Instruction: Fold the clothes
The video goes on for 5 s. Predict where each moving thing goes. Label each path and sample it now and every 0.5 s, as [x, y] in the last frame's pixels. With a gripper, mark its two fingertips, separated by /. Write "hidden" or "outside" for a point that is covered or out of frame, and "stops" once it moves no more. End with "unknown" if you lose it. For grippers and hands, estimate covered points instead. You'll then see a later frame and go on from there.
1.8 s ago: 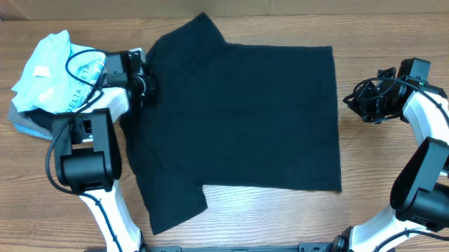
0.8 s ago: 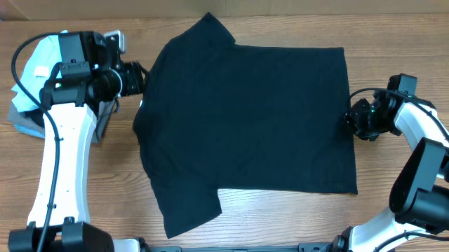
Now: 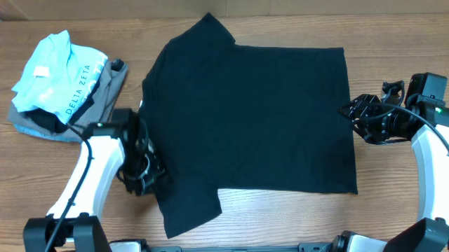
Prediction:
black t-shirt: [240, 120] [240, 120] [240, 120] [240, 120] [241, 118] [241, 116] [241, 116] [241, 115] [241, 113] [241, 106] [240, 102]
robot's left gripper: [158, 191]/[171, 182] [168, 218]/[183, 209] [166, 218]/[180, 212] [177, 218]/[178, 218] [181, 201]/[181, 201] [175, 180]/[175, 180] [169, 185]/[170, 185] [166, 187]/[166, 187] [155, 187]/[155, 187] [159, 168]/[159, 168] [158, 137]/[161, 137]
robot's right gripper: [338, 112]/[350, 125] [340, 112]/[352, 125] [340, 112]/[352, 125] [340, 113]/[352, 126] [347, 124]/[361, 138] [349, 160]/[361, 176] [335, 188]/[342, 200] [338, 192]/[338, 192] [345, 184]/[345, 185] [344, 162]/[344, 162] [349, 139]/[349, 139]

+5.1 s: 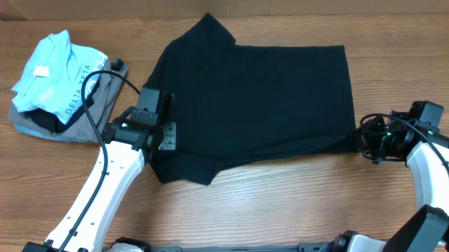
robot's left gripper: [156, 134]/[159, 134] [179, 158]/[190, 159] [185, 179]/[200, 180] [192, 180]/[193, 180] [193, 184]/[203, 184] [207, 186]/[217, 190] [199, 174]/[210, 180] [202, 175]/[213, 183] [207, 178]/[207, 178] [196, 165]/[196, 165] [182, 141]/[183, 141]
robot's right gripper: [348, 135]/[348, 135] [338, 136]/[339, 136] [338, 137]/[338, 137] [338, 138]/[338, 138] [338, 138]/[338, 138] [338, 138]/[338, 138] [338, 138]/[338, 138] [338, 139]/[338, 139] [337, 140]/[337, 140] [335, 137]/[335, 137] [338, 122]/[338, 122]

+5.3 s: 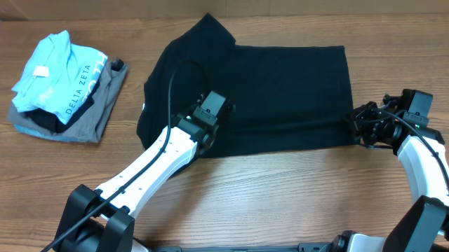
robot's left gripper: [185, 127]/[186, 127] [182, 117]/[183, 118] [185, 116]/[187, 118] [184, 110]/[187, 113] [167, 114]/[182, 125] [162, 124]/[185, 131] [163, 133]/[181, 132] [158, 129]/[176, 128] [165, 135]/[170, 135] [157, 124]/[172, 122] [161, 130]/[171, 128]
robot's right gripper: [343, 118]/[343, 118] [343, 111]/[343, 111] [343, 106]/[343, 106] [340, 106]/[340, 106] [345, 101]/[354, 119] [340, 108]/[345, 126] [329, 113]/[337, 130] stops

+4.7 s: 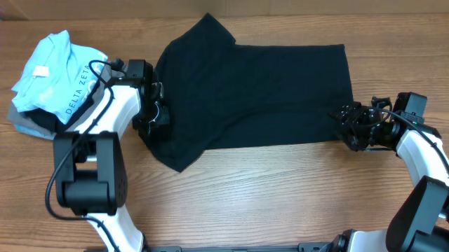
robot's left gripper: [155, 126]/[170, 123] [163, 133]/[171, 131] [159, 136]/[169, 134] [159, 135]/[163, 134] [159, 129]/[159, 129] [155, 117]/[156, 117] [141, 122]/[150, 120] [151, 128]/[160, 126] [154, 126]/[160, 125] [153, 125]/[160, 124] [155, 122]/[157, 121]

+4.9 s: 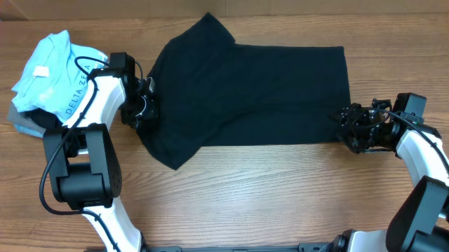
black t-shirt: [237, 94] [237, 94] [238, 92] [235, 90] [231, 87] [231, 87] [231, 87] [231, 87] [237, 88] stops
robot's left gripper: [154, 122]/[158, 121] [154, 119]/[154, 119] [148, 91]/[149, 91] [145, 69]/[145, 69] [142, 58]/[143, 58] [142, 57]/[143, 57] [142, 57]/[143, 57] [142, 58]/[142, 58] [142, 55]/[142, 55] [141, 70]/[158, 70] [150, 121]/[164, 120]
robot's right gripper: [329, 116]/[338, 134] [329, 117]/[339, 135] [330, 117]/[340, 135] [330, 117]/[340, 135] [330, 118]/[340, 136] [338, 132]/[350, 149] [336, 140]/[340, 147] [335, 137]/[341, 147] [346, 149]/[347, 149] stops

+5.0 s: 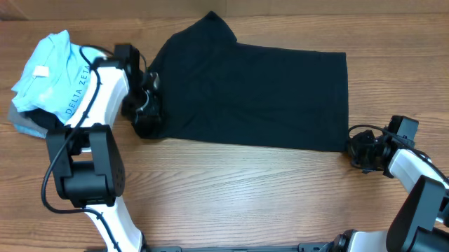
black t-shirt: [239, 90] [240, 90] [241, 92] [240, 95] [239, 96] [239, 97] [239, 97] [240, 102] [241, 119] stops
robot's left gripper: [150, 121]/[164, 120] [147, 115]/[149, 115] [131, 122]/[149, 120] [137, 141]/[137, 141] [112, 135]/[128, 134] [141, 108]/[149, 107] [177, 130]/[180, 129] [173, 137]/[177, 137] [164, 177]/[167, 177] [172, 150]/[172, 150] [173, 158]/[173, 158]
robot's right gripper: [348, 149]/[348, 149] [350, 150]/[350, 150] [351, 150]/[352, 151] [352, 150]/[352, 151] [351, 142]/[358, 155] [357, 122]/[367, 138] [341, 136]/[344, 139] [339, 155]/[339, 155] [357, 178]/[357, 178] [354, 149]/[356, 151] [340, 155]/[340, 155]

